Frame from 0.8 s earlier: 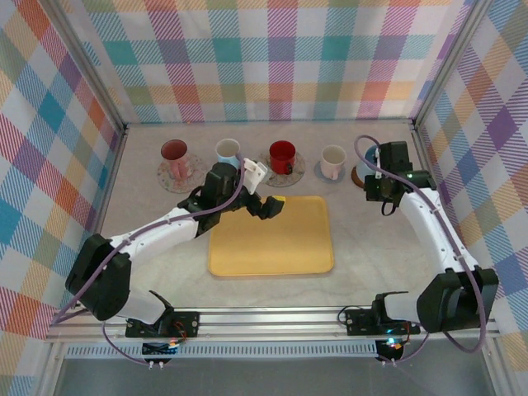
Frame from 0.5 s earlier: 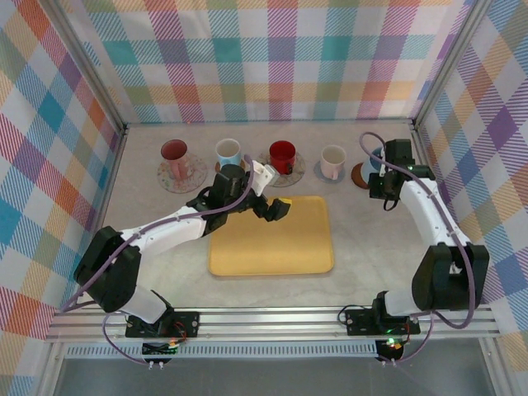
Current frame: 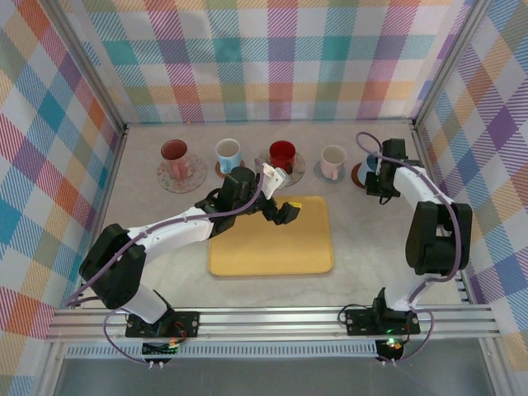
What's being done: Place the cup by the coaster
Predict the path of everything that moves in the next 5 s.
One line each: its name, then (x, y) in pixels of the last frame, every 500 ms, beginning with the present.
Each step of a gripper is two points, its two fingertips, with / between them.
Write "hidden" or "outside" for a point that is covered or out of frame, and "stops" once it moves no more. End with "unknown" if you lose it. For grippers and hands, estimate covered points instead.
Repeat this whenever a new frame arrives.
robot's left gripper: (283, 184)/(301, 206) (283, 182)/(301, 204) (284, 183)/(302, 204) (285, 182)/(303, 204) (285, 183)/(303, 204) (285, 183)/(303, 204) (285, 183)/(303, 204) (285, 180)/(304, 202) (262, 158)/(289, 177) (221, 158)/(255, 171) (181, 186)/(216, 189)
robot's right gripper: (372, 190)/(377, 190) (369, 186)/(375, 186) (369, 187)/(374, 187) (370, 186)/(375, 187) (369, 186)/(374, 187) (368, 186)/(374, 186) (366, 183)/(376, 184) (363, 171)/(385, 175) (361, 159)/(389, 164) (356, 170)/(384, 170) (354, 197)/(381, 196)

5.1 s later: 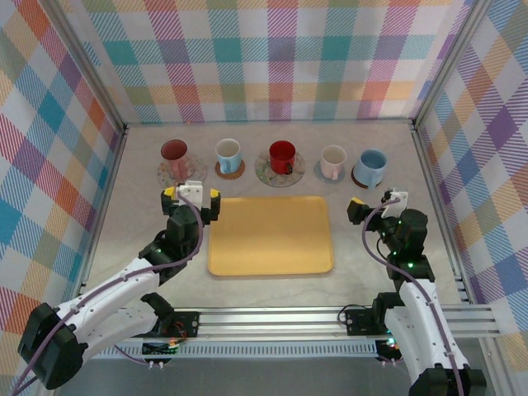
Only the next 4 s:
robot's left gripper: (175, 188)/(209, 190) (160, 204)/(192, 201) (158, 206)/(188, 202) (160, 202)/(190, 199) (160, 199)/(189, 195) stops
robot's right gripper: (354, 199)/(381, 199) (356, 206)/(384, 208) (355, 204)/(383, 205) (353, 201)/(381, 202) (352, 193)/(379, 193) (348, 194)/(374, 193) (347, 188)/(374, 187) stops

